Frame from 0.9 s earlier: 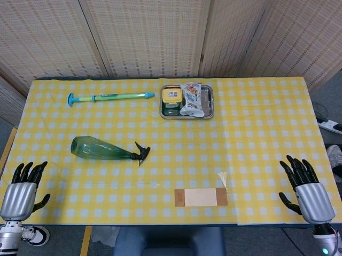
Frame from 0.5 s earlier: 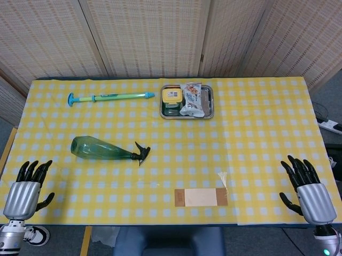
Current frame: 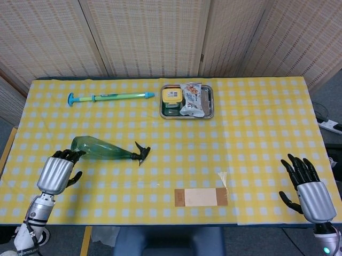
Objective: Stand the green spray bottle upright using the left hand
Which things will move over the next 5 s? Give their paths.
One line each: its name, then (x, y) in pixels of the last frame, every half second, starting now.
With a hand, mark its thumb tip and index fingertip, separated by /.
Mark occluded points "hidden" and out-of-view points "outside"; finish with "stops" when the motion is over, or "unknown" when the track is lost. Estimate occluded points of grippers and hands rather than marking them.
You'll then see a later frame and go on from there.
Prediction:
green spray bottle: (105, 150) (105, 150) (105, 149) (104, 150) (103, 150) (103, 153) (102, 148) (103, 137) (98, 137) (93, 141) (95, 144)
left hand: (81, 172)/(85, 153) (103, 159)/(109, 140) (118, 157)/(124, 141) (125, 156)/(131, 141) (127, 157)/(132, 143) (127, 158)/(132, 144) (125, 153)/(129, 138) (120, 137)/(116, 123) (102, 129)/(93, 117) (96, 136)/(86, 126) (97, 140)/(88, 131)
right hand: (280, 191)/(282, 159) (282, 189)/(284, 157) (287, 189)/(292, 156) (290, 189)/(296, 156) (292, 189)/(297, 155) (292, 189)/(298, 156) (291, 191)/(296, 157) (290, 193)/(295, 160) (289, 195)/(294, 161) (287, 196)/(291, 163) (286, 196)/(289, 163)

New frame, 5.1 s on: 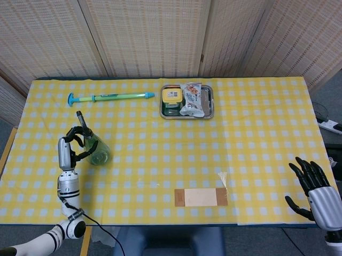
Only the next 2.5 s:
left hand: (97, 141)/(88, 132) (99, 143)/(89, 133) (100, 145)/(90, 134) (99, 147)/(88, 135) (84, 150)/(73, 137) (65, 157)/(52, 142)

